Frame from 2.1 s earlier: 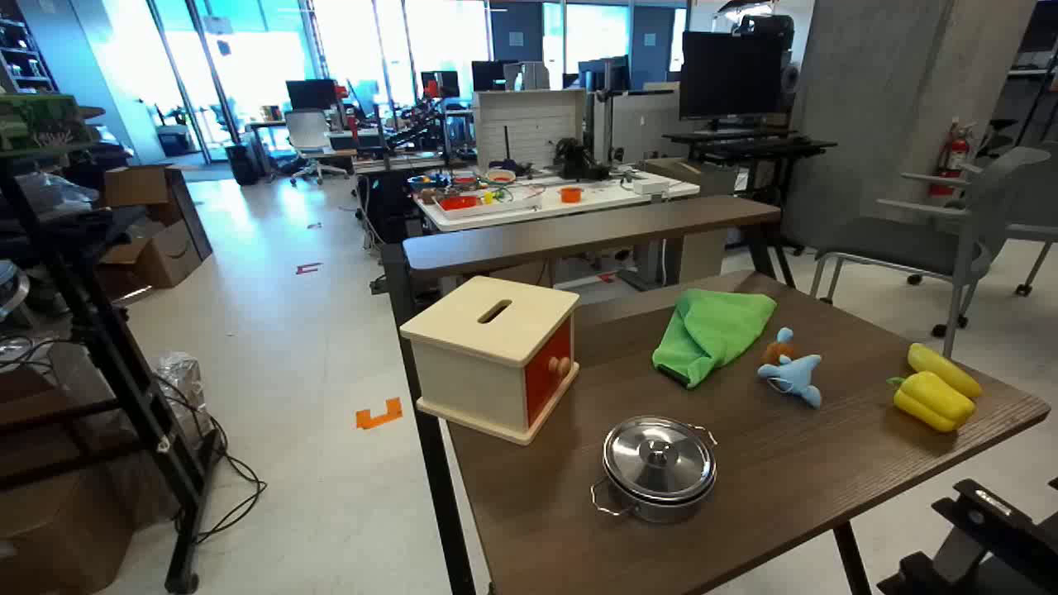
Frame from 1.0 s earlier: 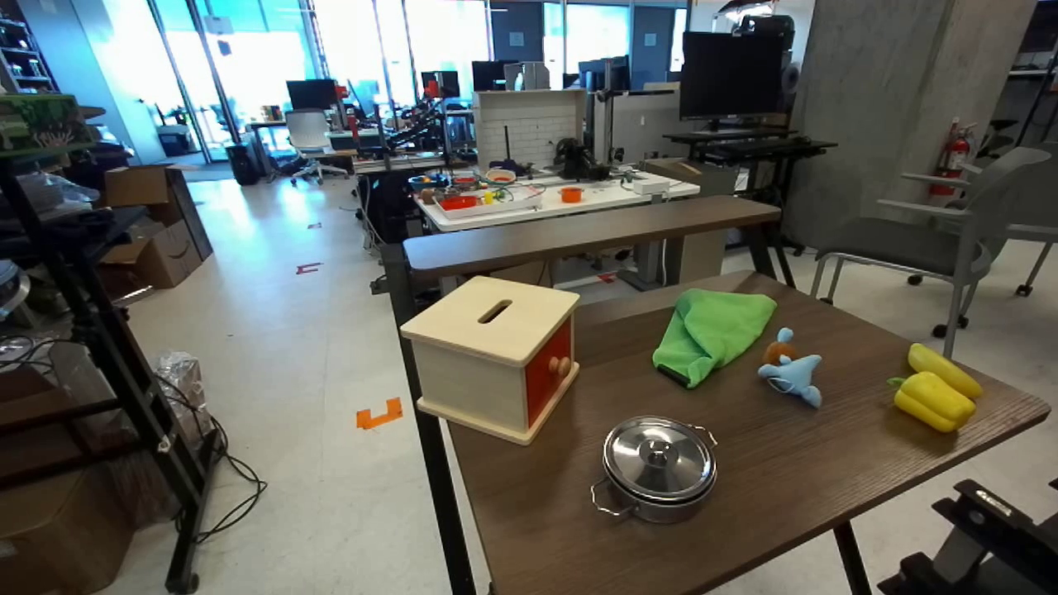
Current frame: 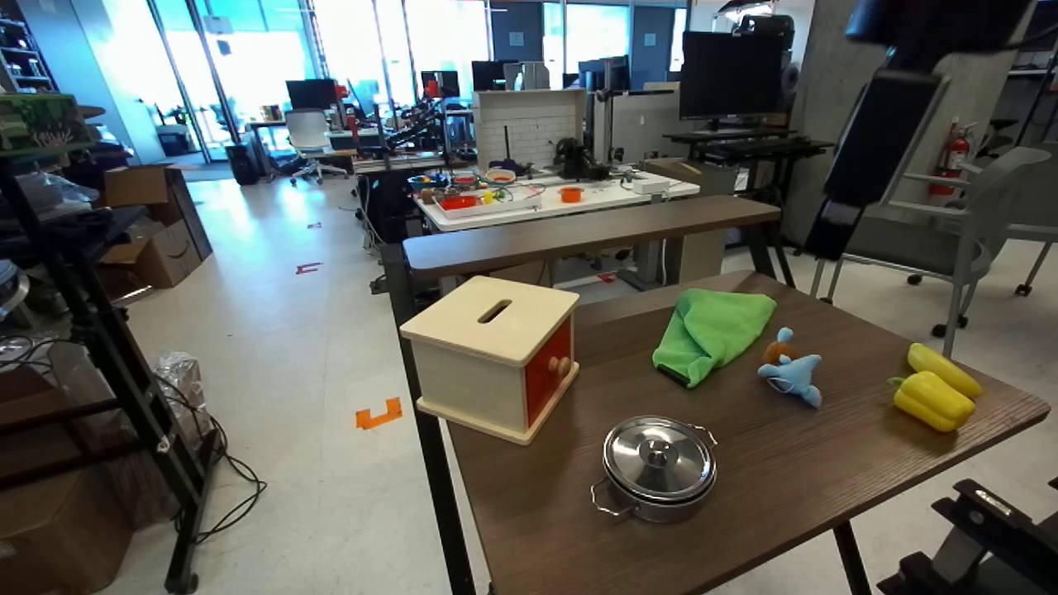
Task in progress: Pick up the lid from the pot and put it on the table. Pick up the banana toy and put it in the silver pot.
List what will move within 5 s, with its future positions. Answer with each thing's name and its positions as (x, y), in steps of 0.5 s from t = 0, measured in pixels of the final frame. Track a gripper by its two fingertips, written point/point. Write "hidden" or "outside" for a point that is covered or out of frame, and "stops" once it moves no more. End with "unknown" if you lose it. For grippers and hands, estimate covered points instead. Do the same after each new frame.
silver pot lid: (658, 458) (658, 458) (658, 458) (658, 458) (656, 457) (651, 446) (660, 400) (685, 331) (693, 346) (675, 371) (651, 383)
gripper: (835, 217)/(821, 253) (700, 368)/(687, 422) (675, 411)/(662, 468) (668, 428)/(654, 489) (657, 440)/(646, 481) (651, 439)/(647, 452) (654, 389)/(650, 400) (691, 317)/(686, 325) (692, 339)/(687, 346) (677, 366)/(672, 373) (653, 377)/(649, 385)

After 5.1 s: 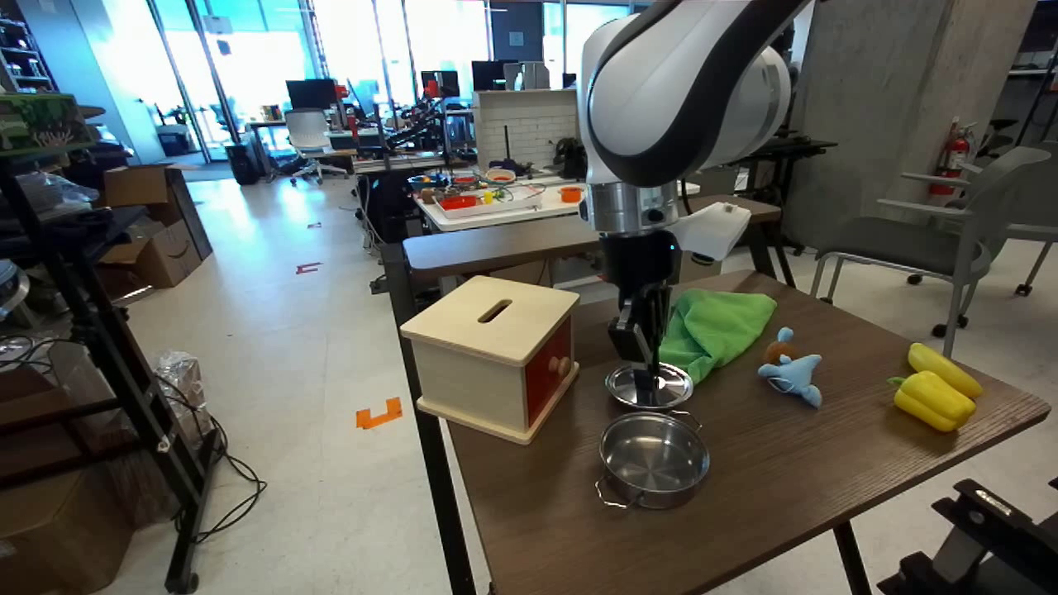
yellow toy banana: (942, 369) (942, 369) (942, 369) (942, 369) (942, 369) (942, 369) (942, 369) (942, 369) (936, 368) (917, 363) (883, 353)
gripper: (650, 378)/(645, 385) (640, 381)/(633, 392) (640, 355)/(618, 384) (688, 302)/(662, 333) (850, 285)/(808, 304) (965, 320)/(899, 318) (987, 345)/(908, 337) (1002, 362)/(914, 354) (966, 371)/(900, 371) (923, 369)/(897, 370) (886, 342)/(864, 346)

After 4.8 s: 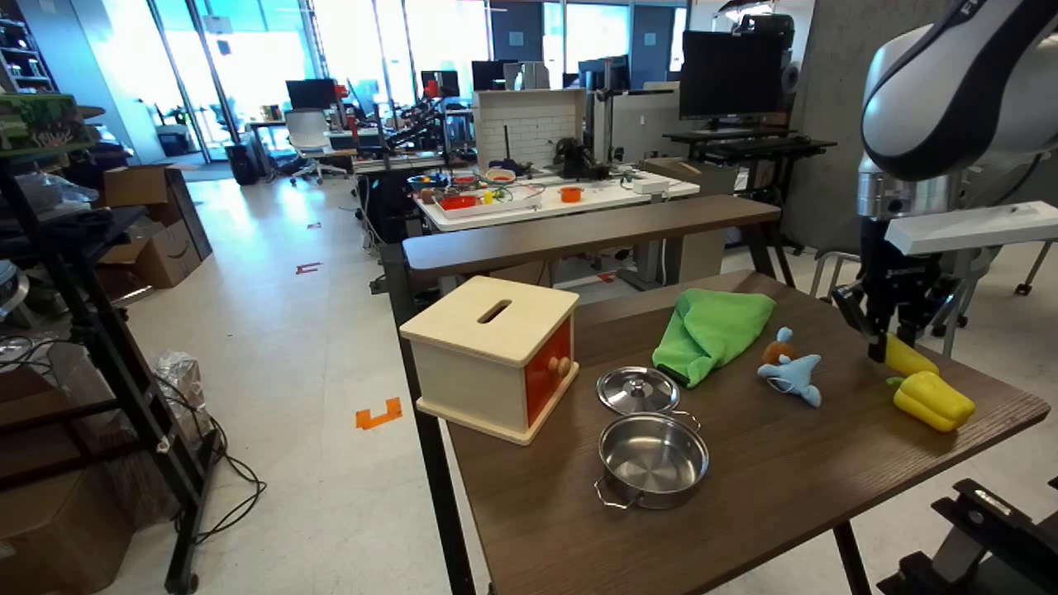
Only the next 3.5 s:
yellow toy banana: (904, 357) (851, 346) (798, 336) (742, 347) (688, 391) (655, 417) (645, 435) (649, 448)
gripper: (904, 359)/(881, 362) (869, 310)/(848, 318) (805, 305)/(792, 318) (738, 347)/(731, 364) (688, 393)/(685, 414) (653, 415)/(653, 437) (641, 434)/(643, 457) (641, 415)/(645, 465)

